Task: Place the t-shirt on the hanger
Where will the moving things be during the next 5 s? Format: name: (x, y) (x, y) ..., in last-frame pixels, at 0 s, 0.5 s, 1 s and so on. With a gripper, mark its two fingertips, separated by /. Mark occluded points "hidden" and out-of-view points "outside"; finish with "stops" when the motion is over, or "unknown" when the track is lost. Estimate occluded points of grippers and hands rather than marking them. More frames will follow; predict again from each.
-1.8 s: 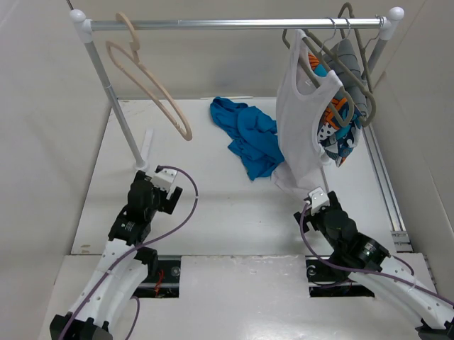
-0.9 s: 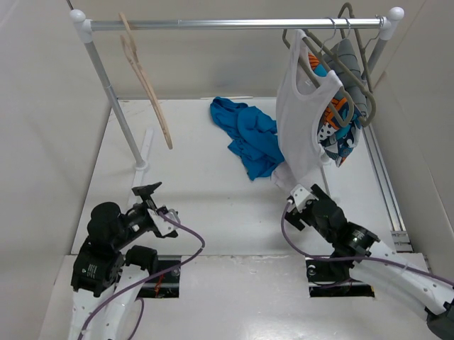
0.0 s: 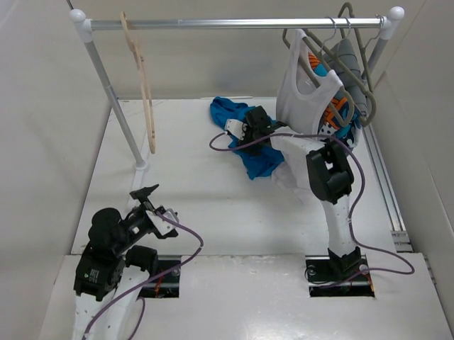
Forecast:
blue t-shirt: (251, 136) (239, 174) (239, 189) (240, 200) stops
beige hanger: (142, 84) (141, 84) (141, 84) (140, 84) (140, 83) (139, 82) (143, 87) (163, 118) (169, 132) (168, 136) (169, 139)
robot's left gripper: (159, 184)/(177, 211) (158, 182)/(177, 208) (156, 191)/(172, 222) (100, 162)/(145, 191) (109, 83)/(150, 94) (129, 107)/(131, 107) (124, 107)/(127, 108) (149, 158)/(151, 159) (152, 161)/(154, 162) (150, 164)/(152, 165) (153, 173)/(155, 174)
robot's right gripper: (251, 151)/(256, 134) (239, 188)/(239, 188) (244, 198)/(244, 171) (233, 181)/(234, 154) (233, 186)/(234, 158) (235, 183)/(237, 155) (228, 170)/(233, 140) (185, 144)/(196, 114) (154, 147)/(169, 129) (150, 149)/(167, 139) (153, 155)/(159, 152)

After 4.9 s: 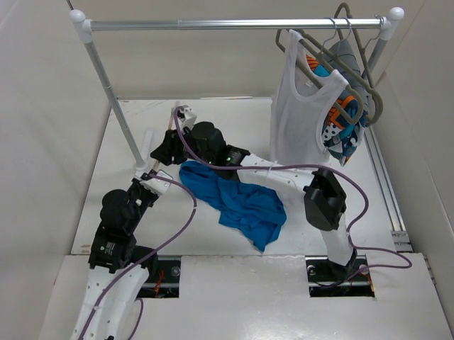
beige hanger: (167, 140) (181, 139) (195, 139) (213, 139) (232, 151) (251, 162) (263, 171) (263, 172) (265, 172) stops
robot's left gripper: (152, 172)/(154, 173) (162, 176)/(176, 190) (165, 165)/(185, 183) (171, 166)/(183, 173) (176, 161)/(191, 166) (177, 162)/(188, 166) (179, 168)/(188, 172) (180, 168)/(190, 173) (182, 167)/(193, 172) (186, 163)/(191, 166) (182, 165)/(192, 170)
robot's right gripper: (152, 153)/(161, 149) (161, 158)/(161, 157) (203, 156)/(204, 155) (232, 147)/(232, 146) (275, 164)/(275, 163) (277, 172)/(278, 171) stops

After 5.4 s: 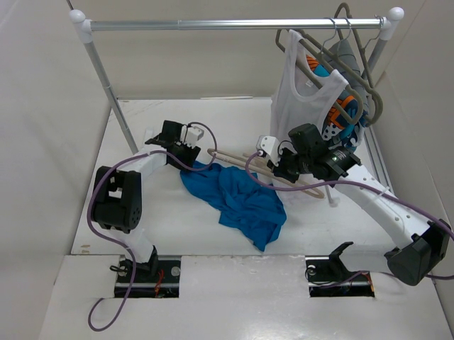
blue t-shirt: (240, 200) (239, 200) (239, 199) (239, 198) (240, 197) (237, 196) (230, 193) (222, 190) (221, 191) (216, 192) (213, 192)
beige hanger: (266, 172) (263, 172) (254, 175) (251, 175) (255, 169) (246, 169) (232, 169) (219, 170) (215, 173) (212, 175) (207, 176)
robot's left gripper: (181, 162)/(191, 168) (185, 169)/(186, 169) (189, 152)/(190, 153) (193, 154)/(194, 155) (195, 153)/(196, 154) (215, 149)/(216, 150) (220, 153)/(225, 163) (204, 148)/(209, 177) (195, 144)/(202, 172) (187, 157)/(189, 173) (176, 154)/(177, 180)
robot's right gripper: (274, 174)/(275, 173) (274, 175)/(274, 174) (261, 176)/(261, 175) (263, 174)/(263, 173) (267, 172)/(267, 170) (251, 168)/(251, 167) (246, 168)/(246, 167) (245, 174)/(245, 173) stops

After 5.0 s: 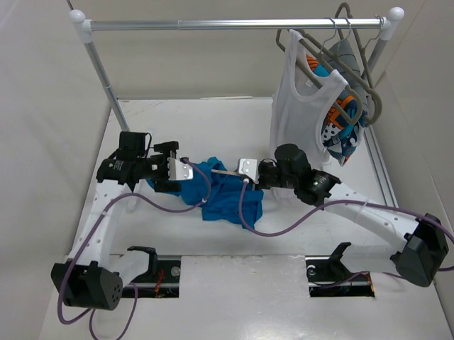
blue t-shirt: (213, 192) (210, 192) (205, 194) (200, 192) (200, 189) (200, 188) (199, 188) (199, 188) (200, 191) (202, 194) (206, 194)
beige hanger: (207, 176) (206, 175) (205, 169) (208, 150) (207, 138) (205, 132) (205, 131) (205, 132) (206, 139) (208, 155) (209, 167)
robot's left gripper: (177, 154)/(178, 180) (196, 162)/(194, 182) (193, 170)/(193, 172) (182, 169)/(182, 170) (182, 164)/(183, 165) (181, 158)/(183, 160) (181, 158)/(183, 160) (181, 159)/(182, 161) (181, 158)/(182, 159) (176, 180)/(177, 182) (172, 187)/(173, 189)
robot's right gripper: (242, 175)/(242, 174) (239, 174)/(239, 173) (236, 171)/(238, 154) (251, 161)/(263, 133) (229, 163)/(239, 136) (204, 173)/(207, 156) (214, 178)/(219, 156) (209, 171)/(214, 151) (213, 174)/(213, 173) (253, 156)/(253, 156) (266, 156)/(266, 156)

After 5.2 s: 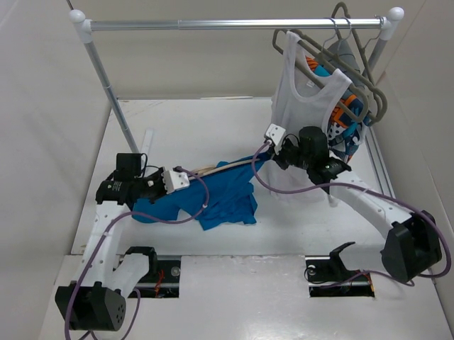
blue t-shirt: (207, 194) (205, 195) (210, 196) (213, 195) (216, 193) (229, 169) (240, 138) (218, 145) (196, 145) (181, 138) (179, 141)
beige hanger: (209, 173) (208, 172) (213, 172) (216, 169) (220, 167) (237, 132) (250, 91) (215, 106) (189, 112) (180, 107) (178, 110)
robot's left gripper: (170, 186)/(171, 188) (176, 185)/(177, 187) (185, 182)/(185, 184) (187, 180)/(188, 182) (188, 172)/(188, 175) (180, 144)/(193, 169) (162, 122)/(187, 143) (160, 142)/(183, 160) (166, 153)/(185, 174) (176, 144)/(197, 167) (167, 142)/(190, 160)
robot's right gripper: (268, 152)/(268, 152) (242, 151)/(242, 151) (243, 169)/(241, 149) (233, 175)/(231, 165) (238, 167)/(238, 166) (261, 164)/(261, 163) (264, 100)/(265, 99) (220, 141)/(221, 141) (187, 125)/(188, 125) (176, 119)/(176, 119) (172, 125)/(173, 125)

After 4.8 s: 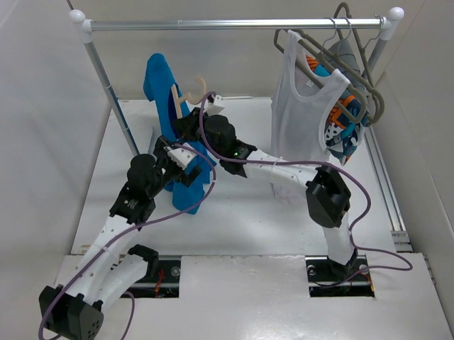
blue t-shirt: (179, 138) (180, 148) (182, 159) (184, 165) (174, 147) (159, 135) (156, 128) (159, 121) (157, 121) stops
beige hanger: (178, 107) (181, 115) (185, 124) (187, 129) (164, 108) (136, 85) (131, 75) stops
robot's left gripper: (175, 142)/(198, 162) (174, 155)/(178, 157) (176, 157)/(178, 158) (176, 157)/(178, 158) (155, 147)/(157, 148) (117, 140)/(120, 141) (136, 119)/(138, 119) (115, 140)/(154, 153) (167, 179)/(182, 208) (163, 187)/(182, 208) (159, 186)/(179, 205)
robot's right gripper: (173, 121)/(173, 121) (172, 123)/(173, 123) (167, 136)/(187, 130) (185, 132)/(202, 112) (210, 132)/(228, 107) (212, 136)/(229, 111) (215, 134)/(232, 109) (217, 134)/(233, 109) (231, 154)/(246, 132) (281, 194)/(295, 174) (290, 198)/(303, 177)

